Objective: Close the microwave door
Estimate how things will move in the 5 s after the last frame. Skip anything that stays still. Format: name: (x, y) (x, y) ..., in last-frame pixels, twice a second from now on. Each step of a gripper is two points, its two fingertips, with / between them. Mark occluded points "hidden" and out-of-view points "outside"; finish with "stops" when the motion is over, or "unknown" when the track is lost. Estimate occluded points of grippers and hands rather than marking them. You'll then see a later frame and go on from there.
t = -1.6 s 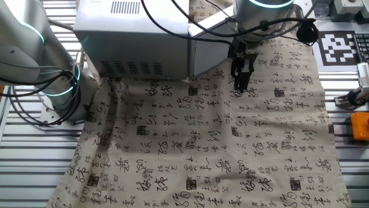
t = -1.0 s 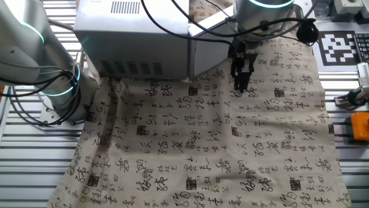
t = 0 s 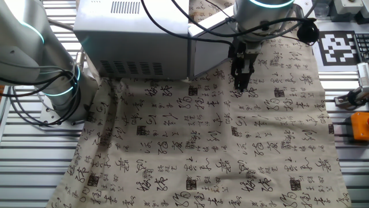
gripper: (234, 59)/(237, 88) (233, 68)/(237, 82) (236, 74)/(237, 75) stops

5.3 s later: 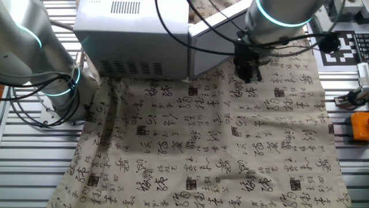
gripper: (238, 74)/(238, 74) (262, 76)/(262, 76) (277, 49)/(277, 49) (281, 35)/(281, 35) (280, 26)/(280, 26) (278, 19)/(278, 19) (276, 15)/(276, 15) stops

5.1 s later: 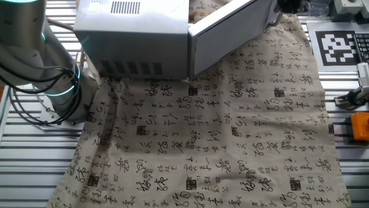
silver microwave door: (232, 27) (230, 25) (223, 18) (217, 14) (210, 10) stops
gripper: (276, 12)/(276, 12) (269, 5)/(269, 5) outside outside outside outside outside outside outside outside outside

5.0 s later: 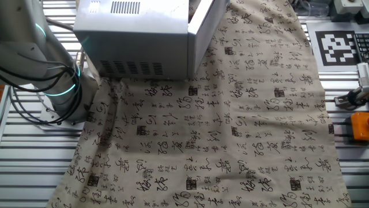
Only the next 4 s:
silver microwave door: (209, 10) (205, 8) (200, 7) (196, 6) stops

